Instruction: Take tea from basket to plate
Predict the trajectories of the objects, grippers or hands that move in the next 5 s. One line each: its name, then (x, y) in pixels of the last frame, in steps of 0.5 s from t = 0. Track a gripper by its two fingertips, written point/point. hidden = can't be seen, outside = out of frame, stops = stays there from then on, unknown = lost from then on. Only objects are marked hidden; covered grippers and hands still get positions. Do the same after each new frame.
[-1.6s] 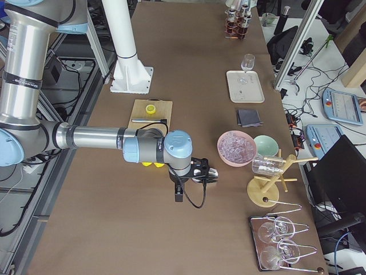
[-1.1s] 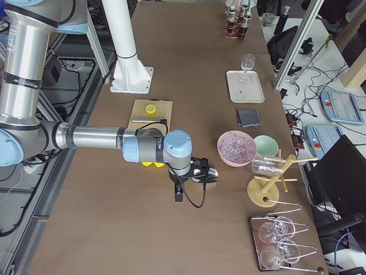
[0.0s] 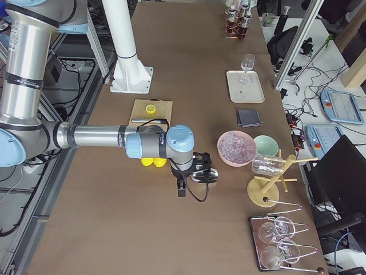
tea bottle with white cap: (244, 26) (244, 26) (244, 26) (244, 26) (244, 26) (241, 22) (225, 25) (222, 36) hidden hidden hidden
copper wire basket: (236, 25) (236, 25) (236, 24) (236, 24) (236, 24) (235, 19) (219, 21) (213, 32) (207, 42) (199, 52) (194, 60)
second tea bottle with white cap: (230, 21) (230, 21) (230, 21) (230, 20) (230, 19) (229, 15) (214, 16) (208, 30) (201, 41) (194, 50) (188, 57)
third tea bottle with white cap: (242, 18) (242, 18) (242, 18) (242, 18) (242, 17) (240, 12) (226, 14) (219, 24) (213, 33) (206, 42) (202, 49)
robot's left gripper: outside outside outside outside outside outside outside (215, 5)/(218, 4) (207, 15)/(210, 15) (197, 28)/(200, 28) (191, 37)/(195, 37)
robot's right gripper: (183, 174)/(182, 193) (184, 172)/(184, 192) (193, 163)/(196, 182) (207, 140)/(214, 156) (214, 115)/(224, 128) (211, 96)/(224, 105) (206, 85)/(220, 91) (202, 79)/(217, 83) (201, 77)/(216, 81) (197, 76)/(212, 80) (187, 77)/(201, 81)

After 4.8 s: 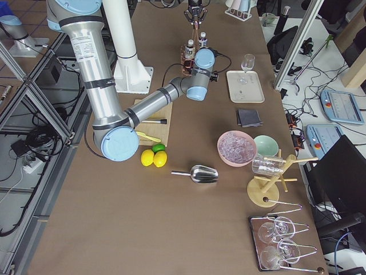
copper wire basket: (194, 58) (193, 62) (192, 66) stops
second tea bottle with white cap: (189, 56) (187, 60) (186, 64) stops
third tea bottle with white cap: (202, 48) (201, 52) (200, 57) (200, 60) (200, 60) hidden hidden hidden hidden hidden hidden
robot's left gripper: (193, 34)/(197, 34) (192, 40)/(196, 39) (195, 44)/(198, 43) stops
robot's right gripper: (190, 76)/(204, 80) (191, 77)/(206, 82) (203, 78)/(218, 81) (205, 79)/(220, 82) (205, 81)/(219, 83) (199, 73)/(213, 76) (196, 66)/(210, 70) (195, 59)/(209, 64) (194, 59)/(207, 63) (196, 62)/(209, 66) (200, 61)/(211, 65)

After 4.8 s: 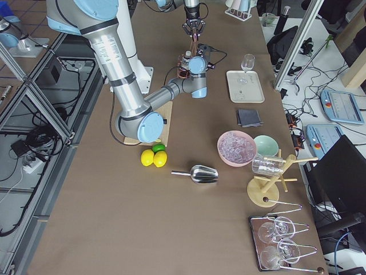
tea bottle with white cap: hidden hidden hidden hidden hidden hidden (244, 72) (247, 75) (250, 78) (251, 81) (246, 80)
copper wire basket: (192, 69) (193, 69) (193, 70) (192, 70) (192, 70) (192, 70) (192, 70) (195, 66) (197, 63) (201, 58) (210, 45)
second tea bottle with white cap: (186, 66) (187, 67) (188, 67) (188, 68) (187, 68) (187, 68) (187, 67) (189, 63) (192, 59) (196, 53) (206, 40)
third tea bottle with white cap: hidden hidden hidden (200, 60) (200, 60) (200, 60) (200, 60) (203, 56) (205, 53) (209, 48) (218, 36)
robot's left gripper: (194, 43)/(198, 42) (194, 43)/(198, 42) (194, 43)/(197, 43) (194, 43)/(197, 43) (193, 44)/(197, 43) (193, 44)/(197, 43) (193, 44)/(197, 43) (193, 43)/(197, 43) (196, 36)/(199, 36) (203, 29)/(206, 28) (215, 15)/(218, 15)
robot's right gripper: (199, 62)/(210, 65) (205, 62)/(211, 64) (206, 63)/(211, 64) (208, 57)/(213, 59) (212, 47)/(217, 49) (225, 43)/(231, 45) (249, 55)/(254, 56) (256, 65)/(261, 66) (257, 67)/(261, 69) (252, 66)/(257, 68) (247, 66)/(252, 68)

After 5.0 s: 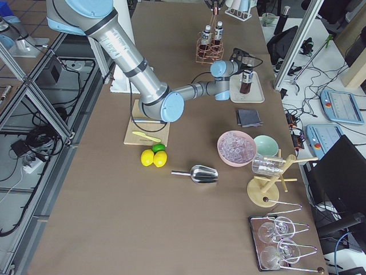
copper wire basket: (209, 46) (219, 38) (228, 31) (231, 29) (234, 27) stops
second tea bottle with white cap: (205, 41) (215, 33) (224, 26) (226, 25) (229, 24) stops
third tea bottle with white cap: (217, 37) (226, 30) (235, 24) (237, 23) (239, 22) stops
robot's left gripper: (214, 17)/(217, 17) (226, 4)/(229, 4) (233, 2)/(236, 2) (236, 1)/(239, 1) outside outside outside outside outside outside outside
robot's right gripper: (248, 66)/(252, 68) (246, 67)/(250, 69) (242, 65)/(253, 71) (243, 64)/(256, 69) (246, 74)/(259, 80) (246, 84)/(258, 93) (230, 108)/(239, 121) (214, 148)/(217, 165) (203, 170)/(202, 188) (198, 183)/(193, 202) (203, 181)/(198, 199)

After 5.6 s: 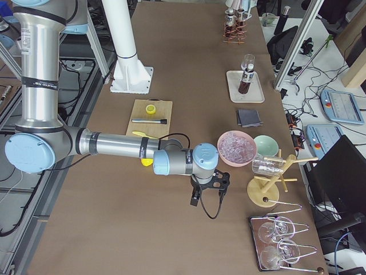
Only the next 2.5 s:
robot's right gripper: (201, 183)/(195, 201) (200, 185)/(195, 204) (200, 186)/(195, 205) (195, 189)/(195, 209) stops

